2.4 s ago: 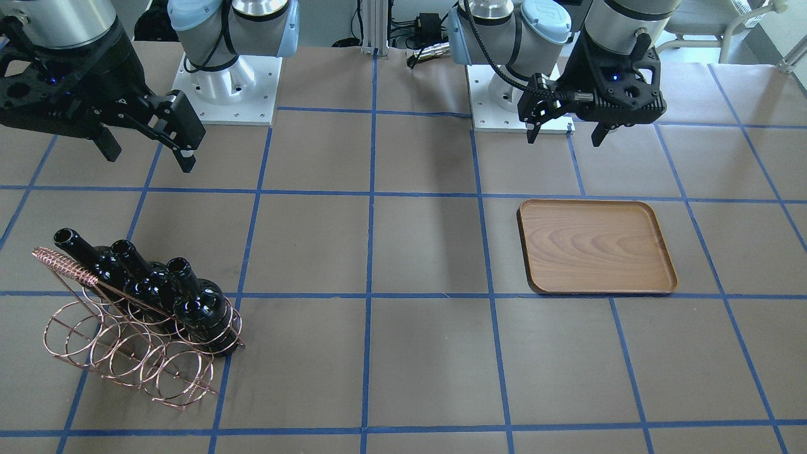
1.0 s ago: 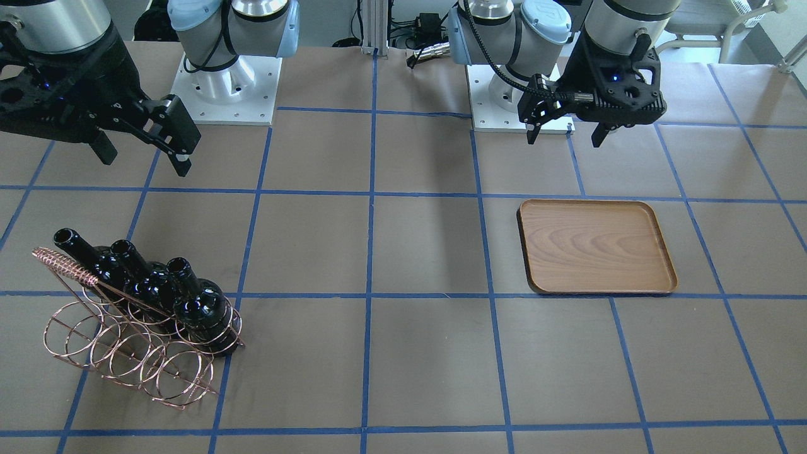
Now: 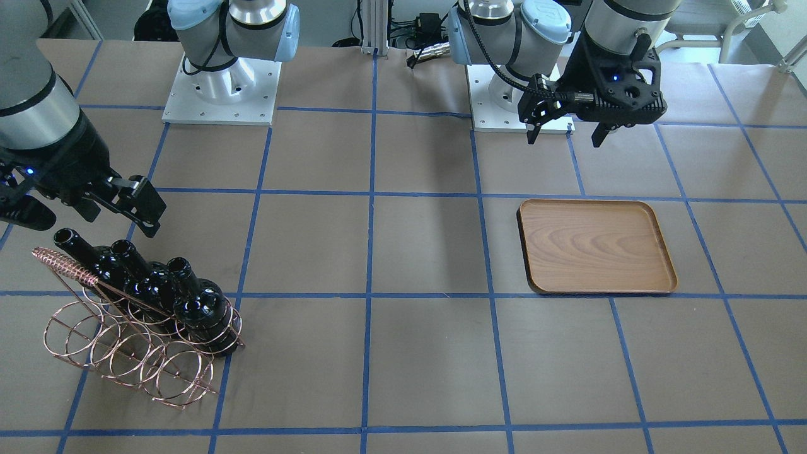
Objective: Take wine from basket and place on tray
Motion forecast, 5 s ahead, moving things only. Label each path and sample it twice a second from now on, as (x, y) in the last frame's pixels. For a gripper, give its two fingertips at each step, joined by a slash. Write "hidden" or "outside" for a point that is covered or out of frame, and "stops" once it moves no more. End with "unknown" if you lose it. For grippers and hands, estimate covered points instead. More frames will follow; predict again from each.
robot's right gripper: (151, 230)/(95, 215) (130, 247)/(88, 233) (129, 253)/(92, 241) (133, 257)/(96, 245) (138, 260)/(102, 248) (142, 262)/(105, 250) (144, 265)/(107, 253) (145, 267)/(109, 255) (147, 267)/(111, 256) stops

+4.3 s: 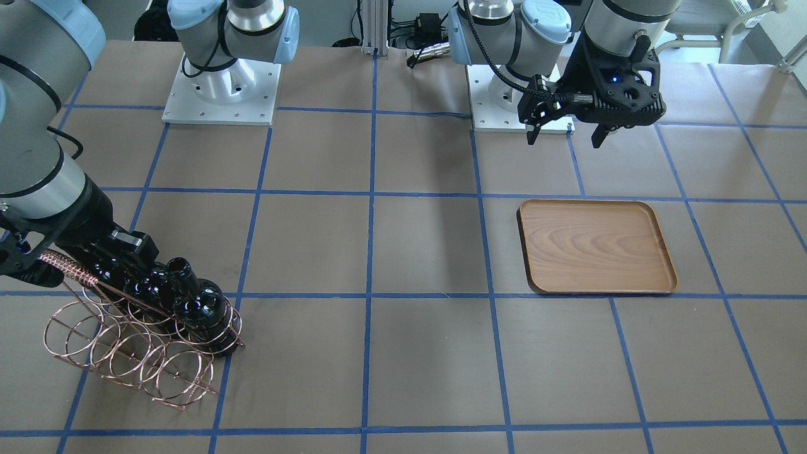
robot's right gripper: (147, 268)/(112, 257) (148, 270)/(114, 259) (149, 270)/(116, 259) (149, 271)/(116, 260) (149, 271)/(116, 260) (149, 271)/(116, 260) (153, 272)/(121, 261) (155, 272)/(123, 261) (155, 272)/(123, 262) stops

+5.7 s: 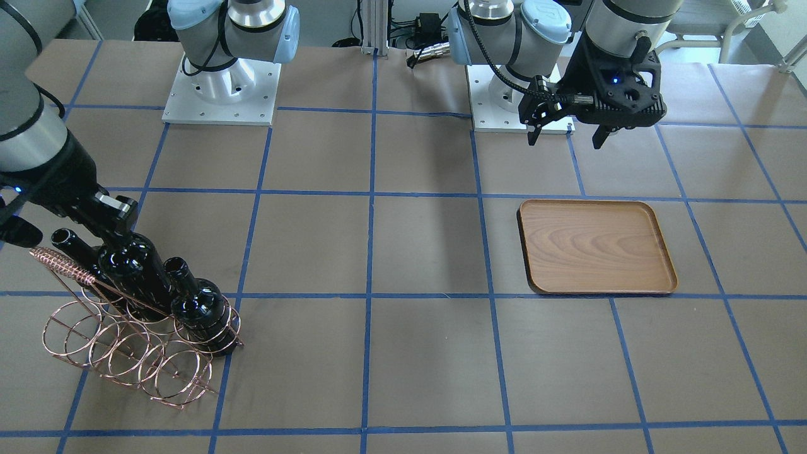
dark wine bottle: (137, 274) (151, 218) (192, 180) (277, 187) (333, 219) (364, 241) (374, 254) (380, 257) (386, 259) (390, 261) (392, 262)
robot's left gripper: (591, 145)/(532, 142) (591, 145)/(532, 142) (591, 145)/(532, 142) (604, 145)/(544, 144) (616, 146)/(556, 145) stops
robot's right gripper: (125, 238)/(104, 232) (119, 157)/(95, 151) (190, 122)/(167, 116) (286, 140)/(264, 134) (351, 178)/(331, 172) (379, 201)/(360, 195) (384, 216)/(365, 211) (386, 221)/(367, 217) (397, 221)/(378, 217) (400, 223)/(381, 218) (405, 224)/(386, 220)

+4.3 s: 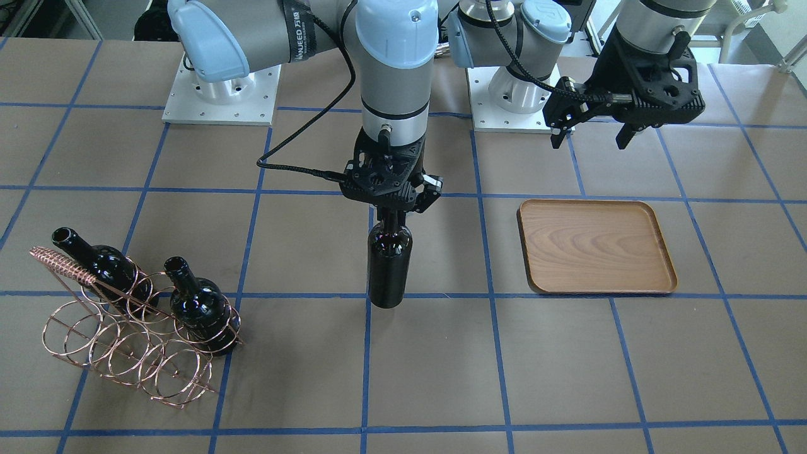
robot's left gripper: (615, 146)/(556, 146) (616, 146)/(556, 146) (616, 146)/(556, 146) (616, 146)/(556, 146) (616, 146)/(556, 146) (615, 147)/(556, 147) (603, 169)/(543, 167) (539, 183)/(476, 174) (457, 202)/(396, 187) (410, 229)/(354, 213) (414, 243)/(364, 226)
robot's right gripper: (399, 222)/(380, 218) (402, 224)/(384, 220) (406, 224)/(388, 220) (406, 226)/(388, 222) (410, 230)/(382, 224) (365, 227)/(302, 221) (254, 207)/(181, 205) (235, 207)/(162, 203) stops

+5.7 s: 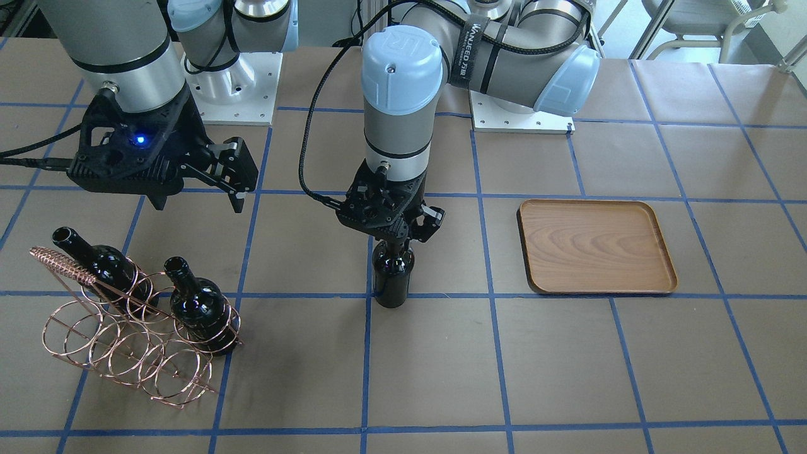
dark wine bottle: (392, 265) (404, 264) (442, 259) (532, 247) (614, 234) (622, 229) (625, 226) (625, 229) stops
robot's left gripper: (408, 247)/(378, 237) (402, 245)/(383, 238) (456, 237)/(436, 232) (577, 226)/(555, 222) (646, 206)/(625, 202) (662, 199)/(644, 195) (666, 200)/(648, 196) (666, 205)/(648, 201) (668, 207)/(647, 203) (695, 181)/(644, 179) (669, 161)/(611, 164)

